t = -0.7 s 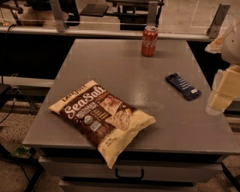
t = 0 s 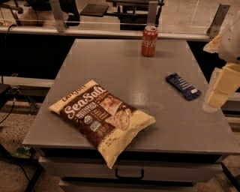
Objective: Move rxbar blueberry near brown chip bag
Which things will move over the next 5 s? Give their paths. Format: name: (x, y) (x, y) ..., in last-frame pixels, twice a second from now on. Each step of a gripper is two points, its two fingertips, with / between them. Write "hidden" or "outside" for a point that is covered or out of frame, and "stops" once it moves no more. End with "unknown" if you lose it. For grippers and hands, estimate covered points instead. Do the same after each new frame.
dark blue snack bar: (183, 87) (183, 87) (183, 87) (183, 87) (183, 87) (183, 87) (183, 87) (183, 86) (183, 85) (174, 83) (158, 82)
robot gripper: (207, 109)/(204, 49) (199, 105)/(207, 54) (190, 101)/(211, 59) (186, 99)/(206, 64) (182, 99)/(201, 68) (179, 98)/(197, 71) (177, 98)/(194, 73) (179, 95)/(190, 78) (181, 92)/(186, 82) (173, 89)/(178, 79) (159, 88)/(162, 77)

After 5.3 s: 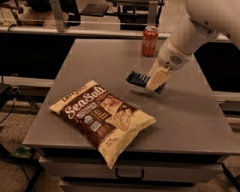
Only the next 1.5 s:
dark blue snack bar: (146, 82) (143, 87) (140, 93) (138, 96)
robot gripper: (149, 88)/(150, 76) (146, 90)/(144, 76) (143, 92)/(138, 76) (141, 93)/(134, 76)

